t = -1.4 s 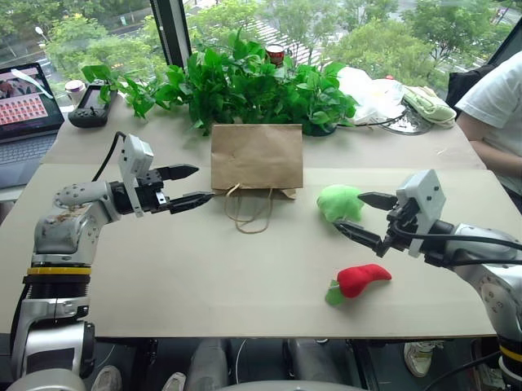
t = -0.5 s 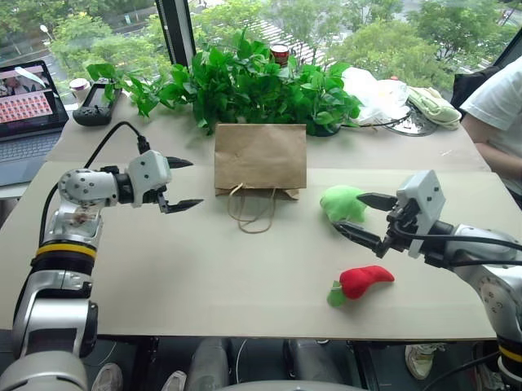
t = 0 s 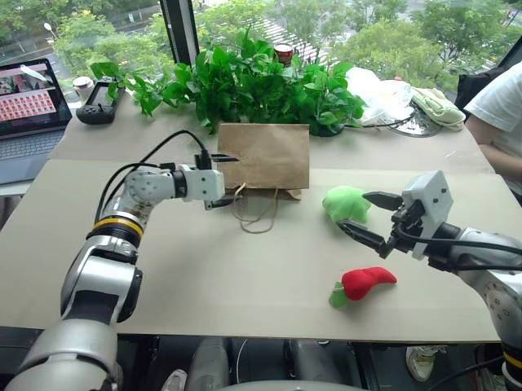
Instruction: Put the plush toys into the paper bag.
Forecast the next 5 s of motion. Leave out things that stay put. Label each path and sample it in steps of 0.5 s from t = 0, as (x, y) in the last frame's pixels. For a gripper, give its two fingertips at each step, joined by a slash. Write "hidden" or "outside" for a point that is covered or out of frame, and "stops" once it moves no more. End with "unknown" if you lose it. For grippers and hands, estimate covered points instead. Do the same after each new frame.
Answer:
brown paper bag: (263, 160) (264, 163) (265, 165) (264, 169) (264, 172) (265, 175) (265, 175) (266, 175) (269, 173) stops
left gripper: (240, 160)/(243, 197) (245, 169)/(246, 193) (249, 178)/(250, 189) (249, 179)/(249, 182) (250, 171)/(251, 174) (252, 164)/(253, 167) (251, 146)/(252, 149) (250, 137)/(251, 140) stops
right gripper: (361, 195)/(336, 222) (361, 197)/(335, 223) (361, 199)/(335, 224) (354, 202)/(328, 224) (320, 202)/(304, 216) (287, 201)/(280, 208) (281, 205)/(277, 210) (280, 206)/(277, 210) (286, 198)/(282, 202) (318, 187)/(305, 198) (341, 189)/(319, 204)

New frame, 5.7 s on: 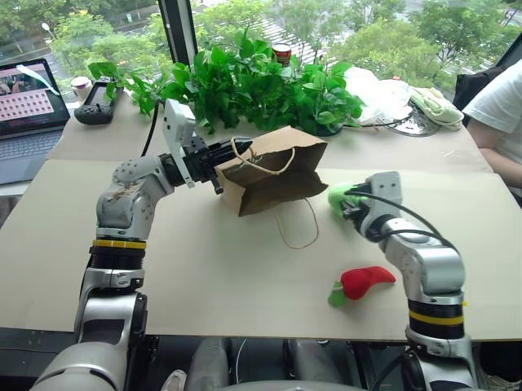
green plush toy: (352, 202) (344, 182) (296, 187) (293, 167) (289, 170) (284, 172) stops
red chili plush toy: (360, 283) (359, 283) (360, 283) (359, 284) (361, 284) (361, 285) (359, 283) (361, 282) (328, 237) (294, 197) (262, 182)
left gripper: (252, 140)/(253, 143) (253, 141)/(254, 145) (256, 144)/(257, 147) (259, 144)/(260, 147) (260, 144)/(261, 147) (260, 144)/(261, 147) (260, 145)/(261, 148) (259, 147)/(260, 150) stops
right gripper: (360, 190)/(341, 204) (356, 176)/(338, 188) (307, 181)/(291, 192) (304, 156)/(289, 168) (317, 156)/(297, 173) (336, 176)/(313, 201) (367, 260)/(354, 294) (373, 276)/(365, 292) (340, 235)/(332, 247) (306, 197)/(298, 206) (269, 175)/(262, 185)

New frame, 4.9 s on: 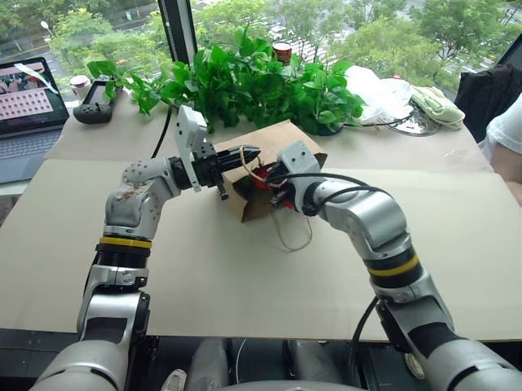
red chili plush toy: (264, 182) (254, 184) (254, 187) (257, 187) (256, 187) hidden (276, 178) (281, 182) (282, 182) (282, 182) hidden
left gripper: (260, 149)/(261, 152) (260, 150)/(261, 153) (260, 151)/(261, 154) (261, 151)/(262, 154) (261, 151)/(262, 154) (255, 130)/(256, 133) (255, 131)/(256, 135) (255, 144)/(256, 149) (227, 158)/(238, 165) (214, 177)/(231, 191) (230, 184)/(249, 203)
right gripper: (272, 175)/(266, 184) (261, 174)/(248, 188) (298, 175)/(276, 202) (277, 213)/(263, 239) (275, 226)/(272, 235) (297, 173)/(294, 178) (299, 163)/(295, 166) (290, 178)/(284, 182) (318, 165)/(300, 184) (316, 183)/(302, 207) (298, 180)/(289, 194)

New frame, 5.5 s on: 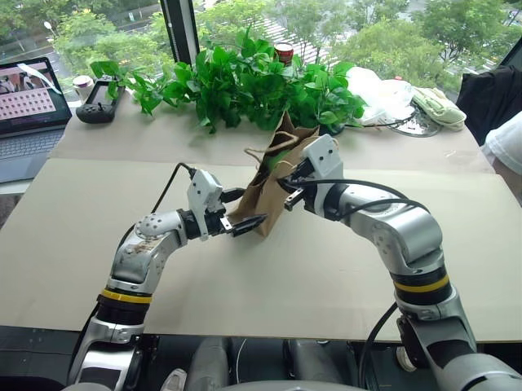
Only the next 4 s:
brown paper bag: (272, 178) (272, 176) (272, 174) (268, 170) (258, 190) (277, 232) (279, 229) (277, 223) (277, 220)
green plush toy: (282, 169) hidden hidden hidden hidden hidden hidden (299, 219) (299, 219)
left gripper: (246, 191)/(268, 216) (252, 188)/(266, 204) (257, 185)/(261, 190) (252, 177)/(255, 180) (236, 179)/(239, 182) (247, 223)/(249, 225) (247, 221)/(250, 224) (244, 209)/(247, 231) (216, 190)/(217, 214)
right gripper: (280, 178)/(277, 181) (276, 179)/(273, 182) (274, 181)/(270, 183) (303, 190)/(301, 192) (340, 175)/(340, 178) (353, 173)/(353, 176) (355, 181)/(355, 184) (355, 187)/(354, 189) (358, 191)/(357, 194)

